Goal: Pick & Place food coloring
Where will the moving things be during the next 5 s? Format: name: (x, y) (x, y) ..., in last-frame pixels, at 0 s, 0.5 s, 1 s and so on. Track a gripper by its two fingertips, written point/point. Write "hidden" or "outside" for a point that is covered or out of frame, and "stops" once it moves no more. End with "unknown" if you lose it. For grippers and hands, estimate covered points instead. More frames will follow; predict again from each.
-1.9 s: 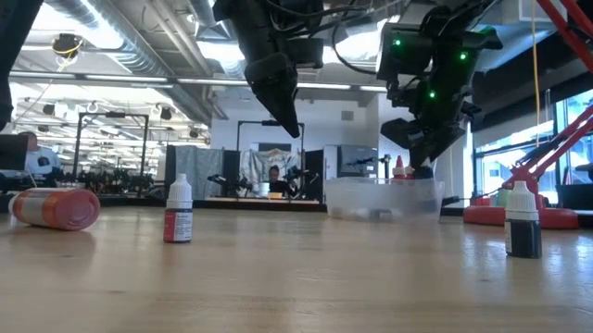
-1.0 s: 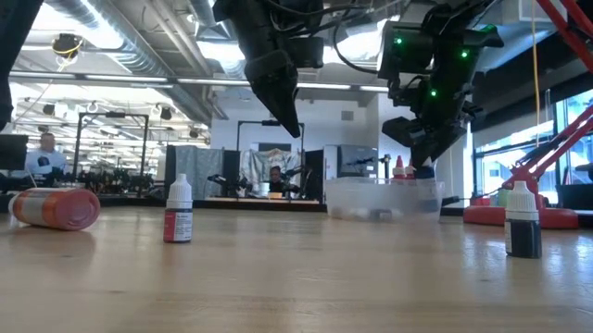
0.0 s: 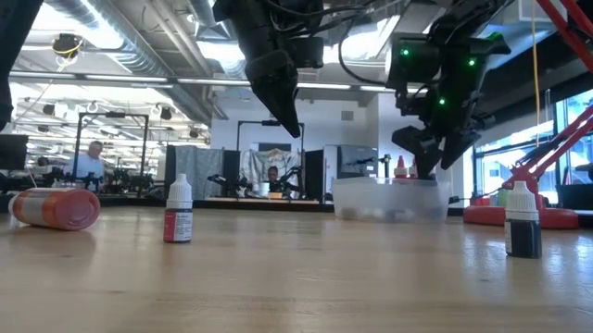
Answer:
small dark dropper bottle: (523, 221) (523, 221) (523, 221) (523, 221) (523, 221) (523, 221) (523, 221) (494, 196) (381, 120) (373, 166) (373, 189)
robot's left gripper: (297, 138)/(296, 137) (297, 138)/(296, 137) (282, 143)/(280, 142) (265, 146)/(267, 144) (263, 143)/(271, 140) (266, 139)/(278, 133) (267, 135)/(280, 128) (265, 135)/(277, 129) (248, 139)/(254, 134) stops
robot's right gripper: (420, 179)/(442, 170) (423, 174)/(445, 163) (384, 133)/(404, 127) (404, 99)/(395, 110) (518, 57)/(464, 88) (551, 151)/(492, 163) (538, 221)/(494, 216) (493, 194)/(482, 195) (372, 117)/(376, 119) (364, 167)/(369, 167) (367, 193)/(374, 193)

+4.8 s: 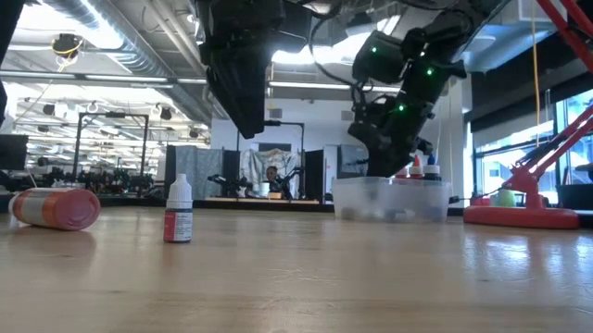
translucent plastic bin: (391, 200) (391, 200) (391, 200) (390, 200) (389, 200) (389, 200) (389, 200) (389, 200) (389, 200) (381, 199) (375, 199)
large blue-capped bottle: (431, 186) (431, 186) (431, 186) (430, 186) (429, 186) (429, 186) (429, 186) (429, 186) (429, 186) (421, 185) (416, 185)
large orange bottle: (55, 208) (55, 208) (55, 208) (55, 208) (55, 208) (55, 208) (59, 209) (83, 206) (112, 201) (184, 132) (246, 61)
robot's left gripper: (249, 139)/(256, 134) (210, 143)/(213, 141) (158, 123)/(145, 126) (139, 79)/(132, 65) (56, 157)/(25, 150) (49, 193)/(5, 192) (52, 218)/(6, 220) (43, 222)/(19, 223) (78, 200)/(72, 200) (145, 139)/(141, 139) (216, 71)/(212, 74)
robot's right gripper: (367, 187)/(372, 187) (367, 196)/(375, 195) (365, 197)/(376, 197) (363, 197)/(377, 197) (353, 192)/(368, 193) (353, 191)/(368, 193) (352, 191)/(368, 192) (352, 191)/(368, 192) (352, 191)/(368, 192) (330, 168)/(344, 176) (306, 38)/(308, 74)

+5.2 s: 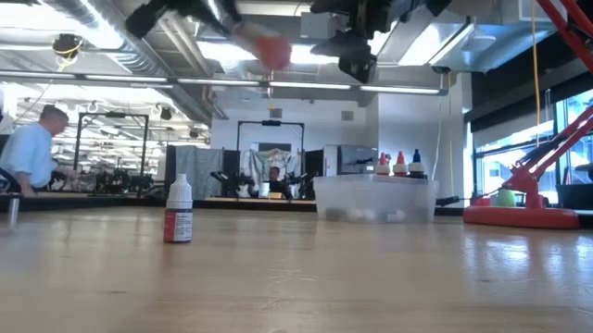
large orange bottle: (259, 43) (268, 51) (284, 77) (292, 85) (296, 81) (292, 80) (258, 65) (213, 89) (215, 128) (216, 167) (219, 179)
robot's left gripper: (246, 36)/(241, 41) (270, 28)/(265, 32) (273, 66)/(268, 68) (287, 52)/(283, 55) (290, 51)/(283, 57) (277, 46)/(266, 61) (214, 42)/(204, 38) (175, 21)/(160, 6) (181, 28)/(170, 19) stops
robot's right gripper: (312, 13)/(312, 54) (308, 18)/(310, 57) (297, 69)/(307, 89) (282, 78)/(292, 93) (283, 78)/(288, 87) (284, 82)/(290, 90) (249, 58)/(256, 66) (198, 98)/(208, 105) (202, 164)/(212, 167) (205, 165)/(216, 167) (205, 173)/(222, 176)

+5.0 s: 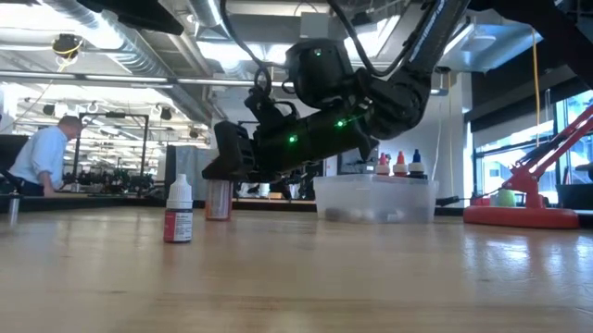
large orange bottle: (219, 179) (219, 179) (219, 179) (219, 179) (219, 179) (218, 179) (225, 173) (245, 158) (302, 113) (354, 164) (365, 184)
robot's right gripper: (205, 173)/(222, 176) (206, 149)/(223, 154) (225, 102)/(237, 118) (233, 94)/(246, 111) (216, 128)/(230, 141) (207, 150)/(221, 161) (210, 155)/(220, 162) (235, 136)/(242, 141) (293, 95)/(299, 100) (344, 140)/(351, 139) (355, 162)/(362, 159)

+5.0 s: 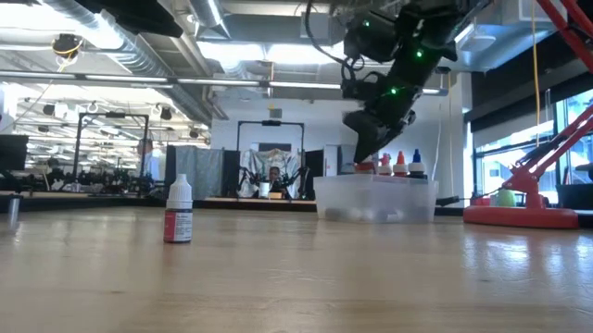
robot's left gripper: (182, 33)/(173, 24) (183, 33)/(174, 24) (183, 34)/(175, 25) (183, 34)/(175, 25) (183, 33)/(174, 24) (183, 33)/(174, 24) (183, 33)/(174, 24) (183, 33)/(174, 24) (188, 20)/(179, 8) outside (232, 38)/(220, 17)
robot's right gripper: (355, 162)/(362, 159) (355, 169)/(363, 166) (353, 170)/(363, 168) (353, 170)/(363, 168) (353, 170)/(363, 168) (353, 169)/(363, 168) (350, 169)/(366, 168) (336, 146)/(352, 145) (274, 41)/(277, 63) outside/(283, 10) (287, 9)/(276, 52)

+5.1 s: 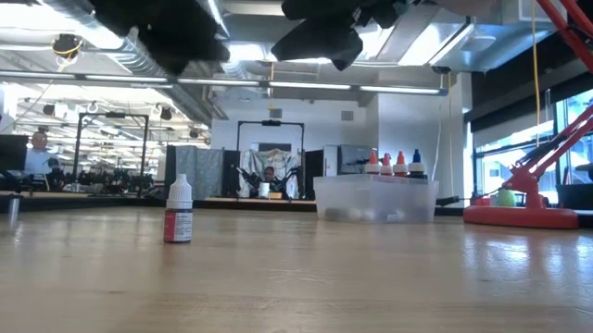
small pink-labeled dropper bottle: (179, 210) (179, 210) (180, 210) (181, 210) (192, 211) (207, 211) (216, 212) (220, 209) (261, 167) (329, 131) (360, 184)
robot's left gripper: (227, 55)/(214, 32) (203, 144)/(184, 132) (208, 180)/(195, 179) (182, 204)/(168, 205) (180, 201)/(176, 201) (182, 200)/(178, 200) (174, 200)/(172, 200) (172, 201)/(170, 201) (161, 207)/(159, 207) (183, 199)/(181, 200) (212, 192)/(211, 192)
robot's right gripper: (288, 11)/(277, 53) (293, 16)/(281, 57) (294, 18)/(282, 59) (294, 18)/(282, 58) (297, 22)/(285, 62) (244, 66)/(238, 97) (212, 183)/(219, 189) (207, 207)/(210, 208) (250, 142)/(251, 144) (337, 134)/(340, 135) (353, 176)/(357, 178)

